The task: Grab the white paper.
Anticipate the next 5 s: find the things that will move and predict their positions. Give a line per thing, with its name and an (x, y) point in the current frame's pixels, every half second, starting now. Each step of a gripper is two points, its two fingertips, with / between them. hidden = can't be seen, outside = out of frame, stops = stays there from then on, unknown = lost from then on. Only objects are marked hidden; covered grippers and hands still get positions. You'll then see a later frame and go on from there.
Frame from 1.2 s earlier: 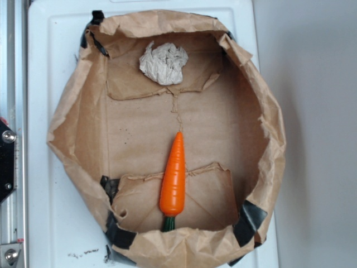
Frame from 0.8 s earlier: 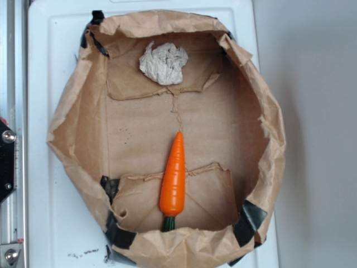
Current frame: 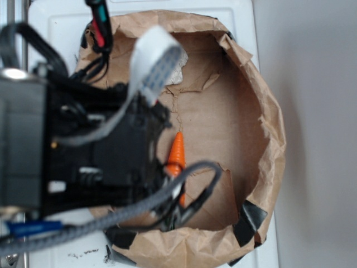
crumpled white paper: (163, 63) hidden hidden hidden hidden hidden (162, 63) (160, 63) (157, 67) (149, 73) (135, 78)
black robot gripper: (112, 131)/(146, 170) (123, 114)/(161, 148) (134, 96)/(175, 127) (138, 83)/(182, 110) (136, 71)/(183, 96) (137, 61)/(185, 82) (140, 55)/(184, 72) (147, 55)/(178, 71) (149, 56)/(173, 74) (142, 60)/(167, 80) (130, 60)/(154, 83)

